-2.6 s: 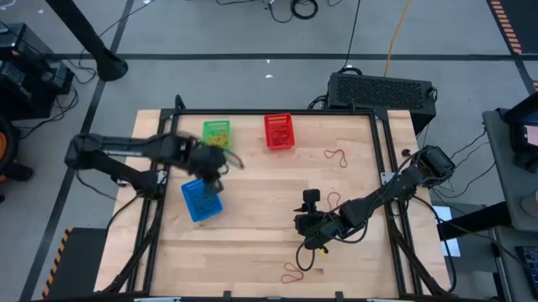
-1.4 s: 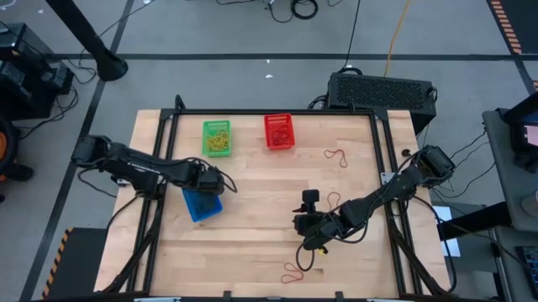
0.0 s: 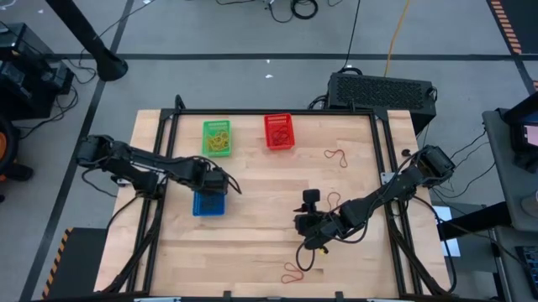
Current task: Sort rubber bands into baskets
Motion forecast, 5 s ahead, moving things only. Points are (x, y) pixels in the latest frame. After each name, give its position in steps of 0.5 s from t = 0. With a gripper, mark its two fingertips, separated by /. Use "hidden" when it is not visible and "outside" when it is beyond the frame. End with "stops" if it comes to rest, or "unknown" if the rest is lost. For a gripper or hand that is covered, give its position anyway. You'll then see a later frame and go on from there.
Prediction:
robot's left gripper: (209, 184)/(211, 188) (228, 179)/(229, 184) (258, 200)/(257, 206) (261, 194)/(260, 201) (261, 195)/(260, 201) (261, 195)/(260, 201) (261, 195)/(260, 201) (261, 195)/(260, 202) (251, 177)/(252, 183) (231, 157)/(233, 162) (231, 157)/(234, 162)
robot's right gripper: (294, 219)/(294, 211) (310, 198)/(310, 190) (334, 191)/(337, 183) (341, 157)/(346, 151) (338, 150)/(342, 145) (340, 156)/(344, 151) (343, 152)/(343, 152) (325, 141)/(325, 141) (293, 134)/(293, 134) (284, 126)/(284, 126) (282, 127)/(283, 126)

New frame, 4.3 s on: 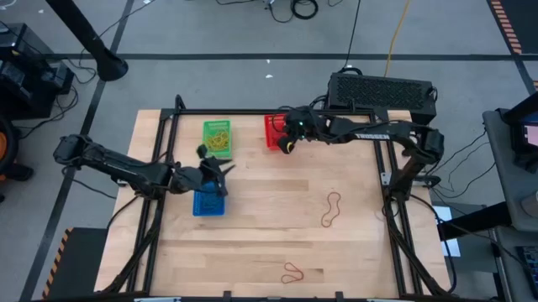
red rubber band: (292, 273) (292, 273) (292, 273) (292, 273) (292, 273) (292, 273) (292, 273) (293, 273) (292, 268) (285, 250) hidden
robot's left gripper: (235, 162)/(238, 167) (231, 158)/(234, 162) (231, 158)/(234, 162) (239, 171)/(240, 177) (240, 172)/(241, 177) (247, 186)/(247, 192) stops
robot's right gripper: (283, 129)/(283, 129) (284, 126)/(284, 126) (281, 128)/(284, 125) (285, 167)/(286, 163) (302, 239)/(299, 233) (297, 274)/(293, 268) (299, 285)/(294, 280) (305, 275)/(301, 270) (300, 273)/(299, 272) (279, 228)/(279, 228) (274, 163)/(274, 163)

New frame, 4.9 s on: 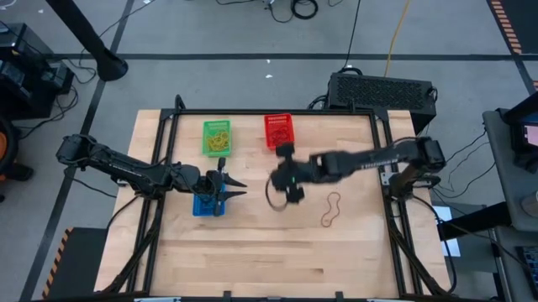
robot's right gripper: (274, 176)/(274, 176) (279, 129)/(279, 129) (283, 115)/(283, 115) (279, 134)/(279, 134) (289, 163)/(289, 163) (286, 161)/(285, 160) (287, 156)/(281, 151) (286, 156)/(280, 152) (288, 152)/(281, 149) (289, 147)/(283, 145) (284, 146)/(284, 146)

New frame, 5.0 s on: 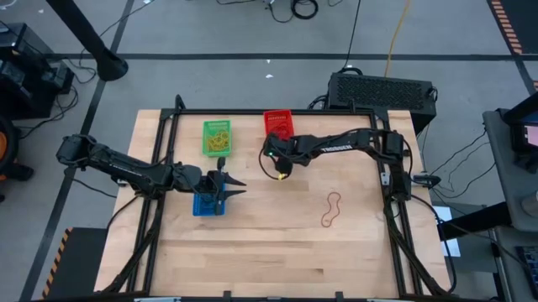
robot's right gripper: (284, 146)/(284, 146) (278, 141)/(278, 141) (287, 152)/(287, 151) (287, 152)/(281, 148) (287, 146)/(281, 144) (283, 145)/(282, 145) (275, 142)/(275, 142) (278, 115)/(278, 115) (280, 112)/(280, 112) (279, 114)/(281, 110) (280, 113)/(285, 105)

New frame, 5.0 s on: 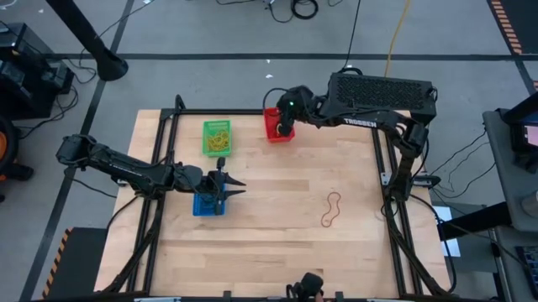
robot's right gripper: (280, 113)/(285, 105) (289, 136)/(292, 129) (313, 178)/(314, 171) (336, 215)/(334, 207) (340, 220)/(337, 212) (336, 215)/(336, 215) (314, 196)/(314, 196) (298, 154)/(298, 154) (281, 108)/(281, 108) (283, 115)/(283, 115) (281, 117)/(281, 117)

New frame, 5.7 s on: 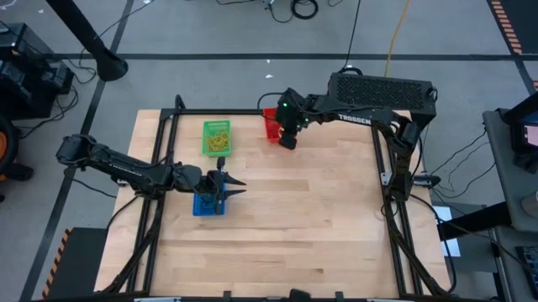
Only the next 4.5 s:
robot's left gripper: (247, 185)/(246, 191) (247, 175)/(248, 181) (251, 177)/(252, 183) (243, 173)/(244, 179) (220, 165)/(221, 171) (213, 167)/(214, 172) stops
robot's right gripper: (283, 130)/(284, 126) (274, 149)/(274, 149) (297, 172)/(297, 172) (315, 177)/(315, 177) (324, 177)/(324, 177) (327, 178)/(327, 178) (329, 176)/(329, 176) (335, 180)/(335, 180) stops

